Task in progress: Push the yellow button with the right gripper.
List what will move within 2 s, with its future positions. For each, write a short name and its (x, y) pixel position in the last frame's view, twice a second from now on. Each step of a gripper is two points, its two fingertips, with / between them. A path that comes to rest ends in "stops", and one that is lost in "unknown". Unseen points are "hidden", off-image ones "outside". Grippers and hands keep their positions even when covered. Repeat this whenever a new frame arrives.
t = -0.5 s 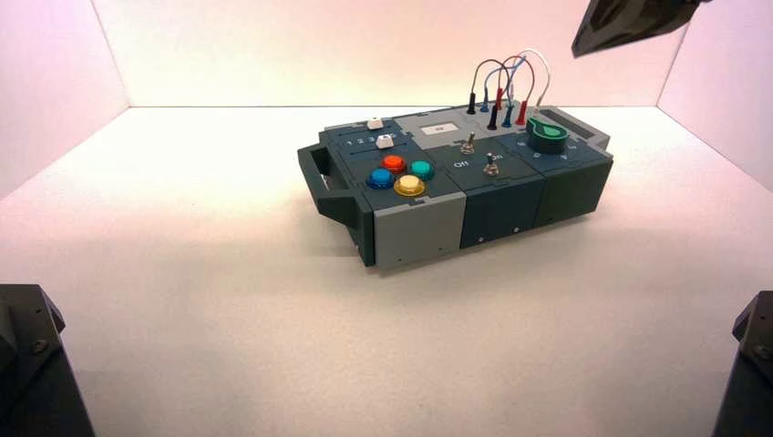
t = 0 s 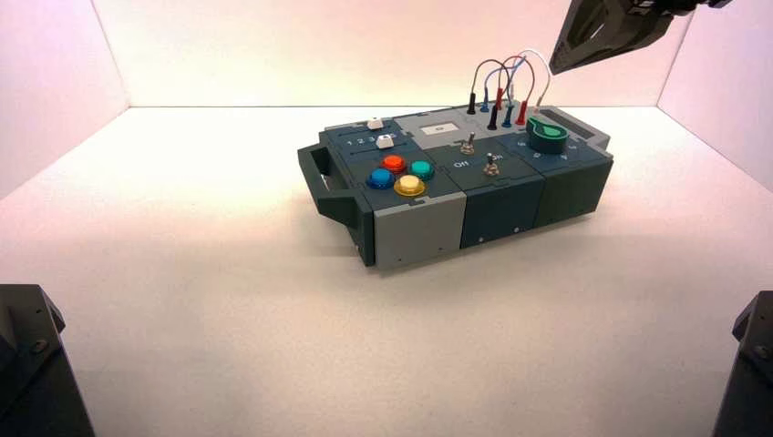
robot's right gripper: (571, 55)/(572, 55) (538, 75)/(538, 75) (473, 116)/(474, 116) (421, 160)/(421, 160) (412, 175)/(413, 175)

